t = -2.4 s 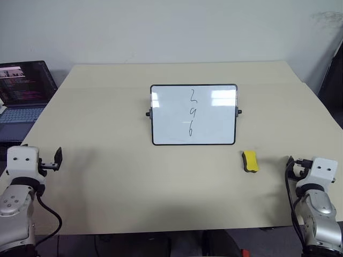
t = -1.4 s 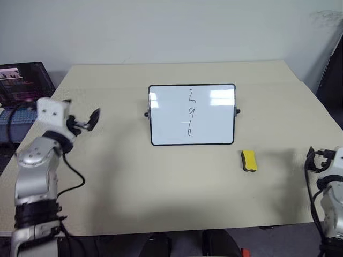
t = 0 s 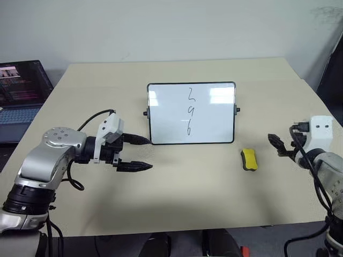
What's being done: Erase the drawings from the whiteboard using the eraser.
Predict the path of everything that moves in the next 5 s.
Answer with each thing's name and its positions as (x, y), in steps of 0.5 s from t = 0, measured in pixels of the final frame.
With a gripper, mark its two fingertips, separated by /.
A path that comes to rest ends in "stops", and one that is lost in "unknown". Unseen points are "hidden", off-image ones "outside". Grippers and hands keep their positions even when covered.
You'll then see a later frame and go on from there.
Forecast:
yellow and black eraser: (249, 161) (249, 161) (249, 161) (247, 159) (247, 159) (247, 159) (249, 154) (253, 144) (257, 126) (231, 98) (217, 88)
left gripper: (151, 142)/(153, 166) (157, 133)/(159, 158) (155, 134)/(158, 159) (154, 133)/(157, 159) (153, 133)/(156, 158) (152, 132)/(156, 157) (152, 132)/(156, 156) (153, 131)/(156, 156) (155, 128)/(159, 153) (152, 110)/(165, 130) (155, 109)/(172, 126)
right gripper: (268, 134)/(297, 126) (252, 145)/(279, 136) (242, 155)/(268, 146) (240, 152)/(263, 144) (239, 153)/(257, 149) (239, 154)/(254, 151) (242, 150)/(256, 146) (246, 143)/(260, 138) (250, 127)/(264, 122) (225, 101)/(238, 94) (212, 92)/(223, 83)

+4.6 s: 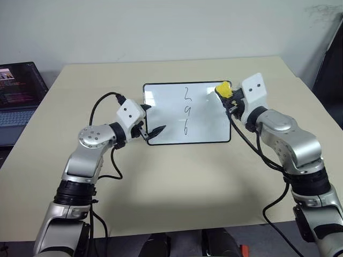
yellow and black eraser: (226, 93) (216, 87) (209, 81) (201, 82) (197, 82) (195, 85) (192, 93) (191, 99) (193, 91) (190, 84) (186, 77)
left gripper: (151, 107)/(166, 125) (156, 110)/(173, 126) (160, 115)/(179, 128) (159, 115)/(178, 129) (159, 115)/(179, 129) (159, 113)/(179, 127) (158, 110)/(179, 123) (157, 109)/(178, 123) (157, 108)/(179, 122) (158, 107)/(179, 121) (158, 105)/(180, 119)
right gripper: (220, 96)/(233, 89) (210, 91)/(222, 82) (204, 86)/(215, 77) (196, 87)/(206, 78) (193, 87)/(203, 77) (191, 90)/(200, 80) (188, 99)/(197, 89) (188, 104)/(196, 94) (190, 97)/(199, 86) (186, 89)/(195, 79) (182, 82)/(191, 72)

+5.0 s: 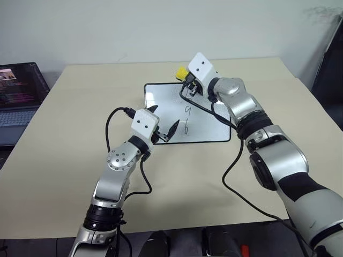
yellow and black eraser: (186, 77) (188, 85) (185, 97) (190, 86) (192, 88) (193, 92) (193, 96) (197, 102) (200, 99) (196, 91) (192, 99)
left gripper: (158, 105)/(180, 119) (157, 107)/(178, 120) (156, 107)/(177, 121) (159, 107)/(180, 121) (163, 105)/(184, 119) (163, 108)/(184, 122) (163, 108)/(185, 121) (163, 110)/(184, 122) (165, 109)/(186, 122) (167, 108)/(189, 122) (165, 111)/(186, 124)
right gripper: (182, 82)/(191, 72) (184, 90)/(192, 80) (182, 102)/(190, 92) (187, 91)/(196, 80) (189, 94)/(196, 82) (189, 96)/(193, 83) (190, 100)/(193, 87) (193, 106)/(197, 94) (197, 103)/(201, 90) (192, 96)/(196, 82) (188, 103)/(191, 91)

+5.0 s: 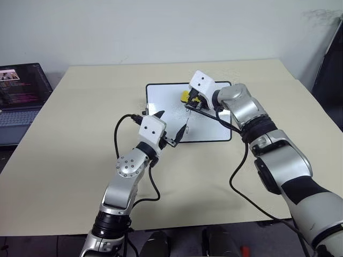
yellow and black eraser: (192, 99) (205, 104) (217, 109) (216, 113) (208, 108) (200, 104) (197, 101) (198, 115) (197, 115) (191, 108) (196, 109)
left gripper: (165, 111)/(186, 124) (164, 114)/(185, 128) (163, 116)/(184, 131) (161, 120)/(181, 135) (162, 123)/(182, 138) (164, 124)/(183, 139) (164, 123)/(183, 138) (164, 120)/(183, 136) (164, 118)/(185, 134) stops
right gripper: (188, 103)/(191, 91) (200, 109)/(206, 96) (213, 114)/(220, 102) (212, 117)/(219, 105) (204, 113)/(211, 101) (196, 109)/(202, 97) (193, 105)/(199, 94) (195, 120)/(201, 109) (193, 120)/(200, 109) (187, 113)/(193, 101) (193, 114)/(199, 103)

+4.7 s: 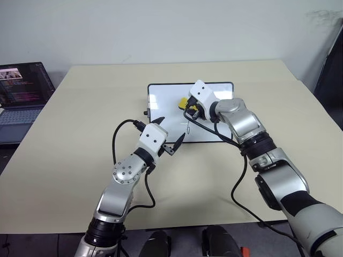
yellow and black eraser: (189, 106) (201, 111) (211, 116) (197, 99) (195, 104) (197, 114) (203, 118) (204, 118) (196, 113) (196, 111) (207, 115)
left gripper: (165, 117)/(185, 132) (165, 117)/(186, 132) (166, 117)/(186, 132) (167, 117)/(187, 133) (167, 118)/(188, 133) (167, 118)/(188, 134) (168, 119)/(189, 134) (169, 119)/(189, 134) stops
right gripper: (185, 111)/(192, 100) (198, 116)/(204, 105) (209, 120)/(215, 109) (194, 104)/(201, 93) (191, 109)/(198, 98) (194, 119)/(201, 108) (200, 122)/(206, 111) (202, 123)/(207, 112) (193, 118)/(199, 107) (192, 116)/(199, 105) (204, 120)/(210, 109)

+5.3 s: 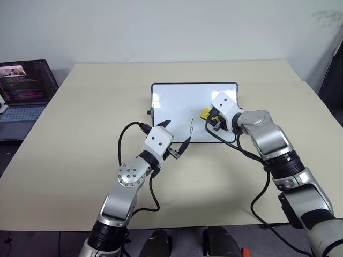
yellow and black eraser: (211, 117) (215, 110) (228, 117) (230, 124) (225, 107) (204, 96) (193, 96) (197, 110) (199, 135) (196, 124) (191, 114)
left gripper: (171, 120)/(191, 136) (167, 117)/(188, 133) (149, 125)/(172, 136) (136, 128)/(161, 137) (149, 127)/(171, 138) (155, 140)/(174, 153) (159, 138)/(176, 151) (160, 137)/(178, 151) (160, 135)/(178, 149) stops
right gripper: (207, 122)/(214, 110) (211, 114)/(220, 104) (222, 120)/(235, 114) (225, 128)/(237, 122) (219, 111)/(232, 103) (199, 102)/(210, 93) (189, 102)/(199, 92) (193, 115)/(202, 105) (197, 140)/(204, 131) (194, 128)/(201, 119) (189, 119)/(196, 109)

